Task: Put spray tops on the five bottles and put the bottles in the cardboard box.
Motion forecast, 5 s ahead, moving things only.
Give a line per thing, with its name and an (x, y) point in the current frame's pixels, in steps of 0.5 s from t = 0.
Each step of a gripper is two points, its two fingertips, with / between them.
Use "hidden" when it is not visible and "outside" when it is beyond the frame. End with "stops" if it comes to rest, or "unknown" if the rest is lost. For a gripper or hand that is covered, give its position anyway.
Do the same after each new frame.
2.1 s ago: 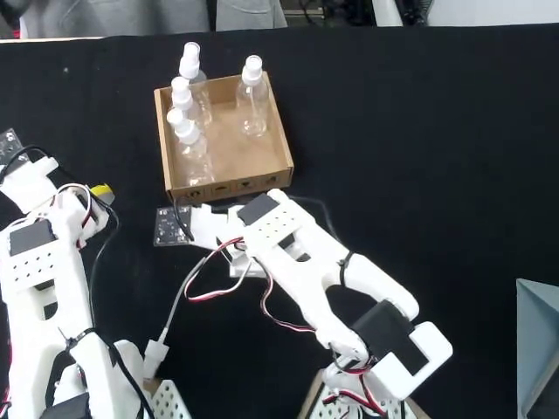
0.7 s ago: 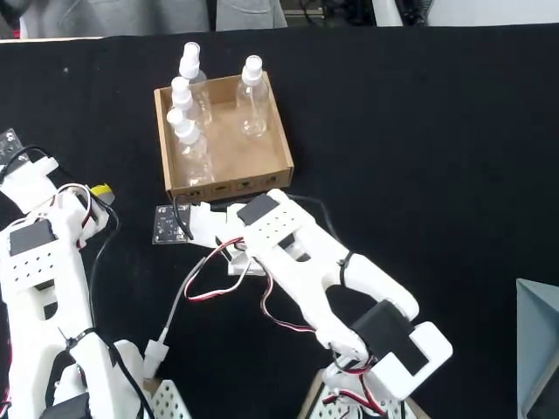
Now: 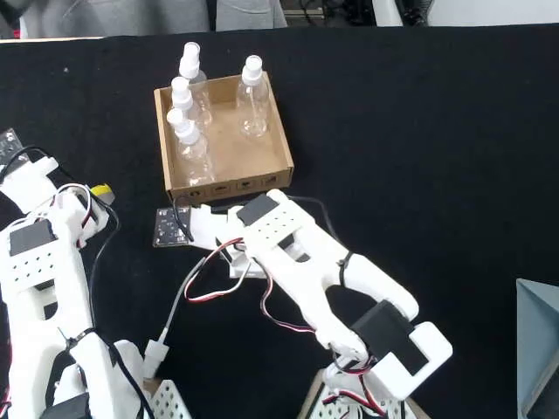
clear plastic bottle: hidden (249, 264) (249, 264) (248, 261) (254, 247) (272, 218) (285, 200) (289, 197) (295, 194) stops
left gripper: (87, 200)/(100, 191) (87, 200)/(100, 191) (87, 200)/(100, 191) (87, 200)/(101, 192) (90, 201)/(105, 193) (108, 208)/(123, 201) (139, 222)/(156, 219) (165, 235)/(184, 235) (175, 244)/(194, 247) (172, 260)/(190, 265) (178, 272)/(195, 277)
right gripper: (246, 277)/(251, 249) (247, 278)/(252, 251) (247, 278)/(252, 251) (242, 273)/(250, 246) (243, 255)/(256, 231) (255, 220)/(275, 201) (267, 198)/(291, 182) (272, 194)/(297, 179) (278, 190)/(303, 176) stops

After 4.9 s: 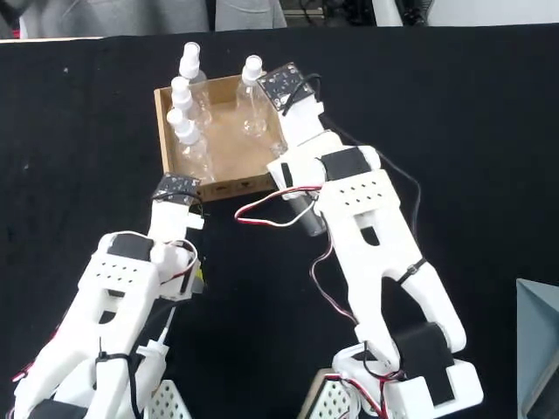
clear plastic bottle: (298, 191) (298, 191) (298, 191) (298, 191) (298, 191) (298, 191) (295, 182) (293, 177) stops
white spray top with tube: (168, 327) (167, 327) (163, 324) (157, 314) (150, 303) (132, 289) (113, 286) (110, 283) (110, 283) (110, 283) hidden
left gripper: (178, 271)/(196, 277) (180, 277)/(193, 281) (178, 277)/(184, 279) (161, 266)/(167, 268) (144, 255)/(150, 256) (114, 246)/(120, 245) (83, 251)/(88, 247) (64, 246)/(82, 232) (67, 254)/(91, 242) (81, 272)/(109, 270) (104, 291)/(135, 307)
right gripper: (280, 187)/(306, 174) (280, 187)/(306, 174) (280, 187)/(306, 174) (280, 187)/(306, 174) (280, 187)/(306, 174) (280, 187)/(306, 174) (273, 176)/(302, 163) (270, 170)/(300, 157) stops

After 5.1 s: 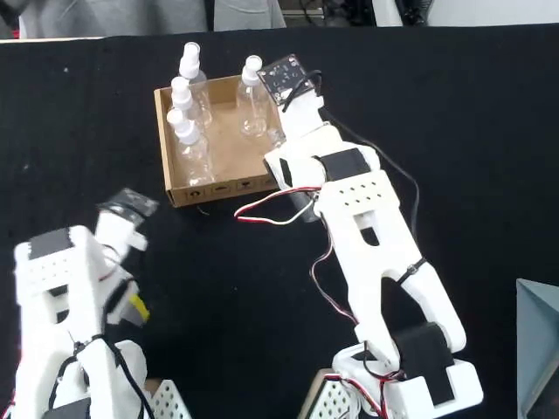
white spray top with tube: hidden hidden (110, 282) (122, 269) (133, 256) (132, 253) (134, 247) (134, 247) (134, 247) (134, 249) (136, 252)
left gripper: (108, 294)/(140, 313) (114, 294)/(143, 317) (116, 288)/(114, 305) (132, 279)/(130, 292) (151, 265)/(148, 279) (156, 253)/(156, 264) (156, 244)/(157, 255) (155, 241)/(158, 256) (159, 239)/(164, 258) (166, 237)/(171, 254) (172, 234)/(178, 248)

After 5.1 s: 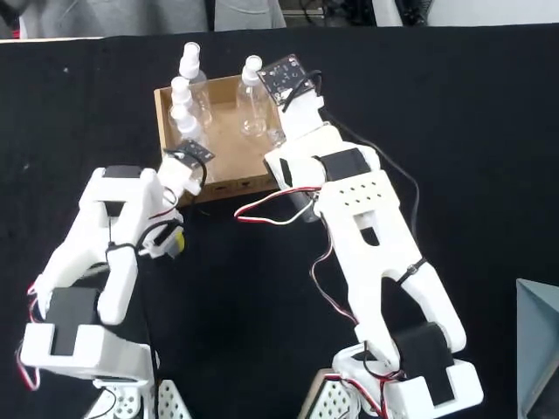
clear plastic bottle: (293, 177) (293, 176) (293, 175) (293, 175) (293, 175) (303, 171) (306, 170) (307, 165) (307, 158) (308, 157) (308, 154)
white spray top with tube: (136, 253) hidden hidden hidden (166, 249) (161, 245) (155, 250) (163, 253) (168, 250) (163, 244) (141, 218)
left gripper: (173, 234)/(179, 247) (176, 241)/(183, 251) (178, 247)/(188, 256) (182, 238)/(192, 245) (182, 224)/(193, 230) (177, 212)/(189, 218) (171, 210)/(183, 216) (169, 205)/(183, 208) (168, 199)/(181, 199) (155, 202)/(169, 198) (122, 189)/(135, 180)
right gripper: (270, 170)/(300, 157) (270, 169)/(300, 156) (270, 168)/(300, 155) (270, 168)/(300, 155) (270, 168)/(300, 155) (282, 163)/(311, 152) (285, 162)/(314, 151) (285, 155)/(315, 145) (283, 147)/(315, 137) stops

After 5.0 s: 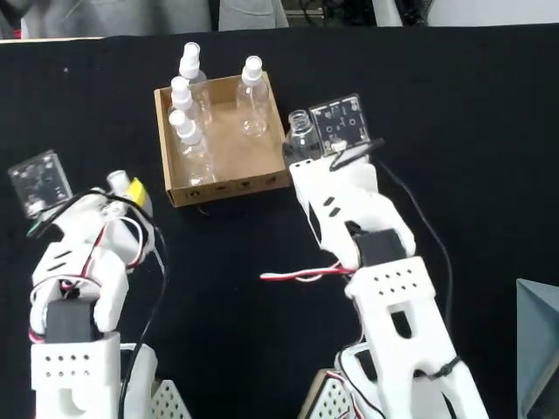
clear plastic bottle: (308, 154) (295, 158) (284, 164) (275, 173) (265, 185) (253, 200) (247, 205) stops
white spray top with tube: (141, 218) (121, 211) (107, 205) (100, 199) (91, 195) (81, 196) (82, 191) (86, 182) (98, 177) (115, 183) (109, 184)
left gripper: (122, 189)/(135, 180) (99, 191)/(109, 179) (82, 190)/(89, 177) (74, 188)/(77, 175) (62, 188)/(62, 174) (47, 192)/(46, 178) (47, 189)/(46, 174) (50, 180)/(51, 164) (61, 173)/(63, 157) (78, 175)/(82, 158) (70, 176)/(74, 160)
right gripper: (285, 144)/(319, 135) (271, 148)/(305, 139) (258, 155)/(292, 144) (248, 166)/(282, 153) (238, 181)/(269, 165) (230, 203)/(254, 175) (228, 211)/(244, 176) (224, 213)/(231, 182) stops

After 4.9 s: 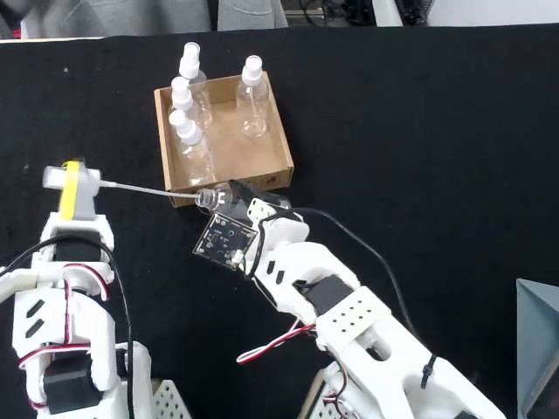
clear plastic bottle: (243, 206) (243, 206) (243, 206) (242, 208) (237, 215) stops
white spray top with tube: (109, 184) (107, 184) (117, 189) (125, 193) (128, 196) (132, 199) (147, 202) (164, 206) (174, 207) (187, 210) (196, 209)
left gripper: (71, 176)/(74, 160) (68, 177)/(72, 161) (81, 181)/(85, 164) (92, 184)/(96, 168) (96, 186)/(101, 171) (101, 188)/(106, 173) (115, 189)/(122, 175) (136, 191)/(144, 178) (146, 195)/(155, 178) (150, 204)/(165, 175) (139, 206)/(150, 170)
right gripper: (224, 214)/(231, 182) (224, 214)/(231, 182) (224, 214)/(231, 182) (222, 216)/(229, 183) (217, 224)/(223, 191) stops

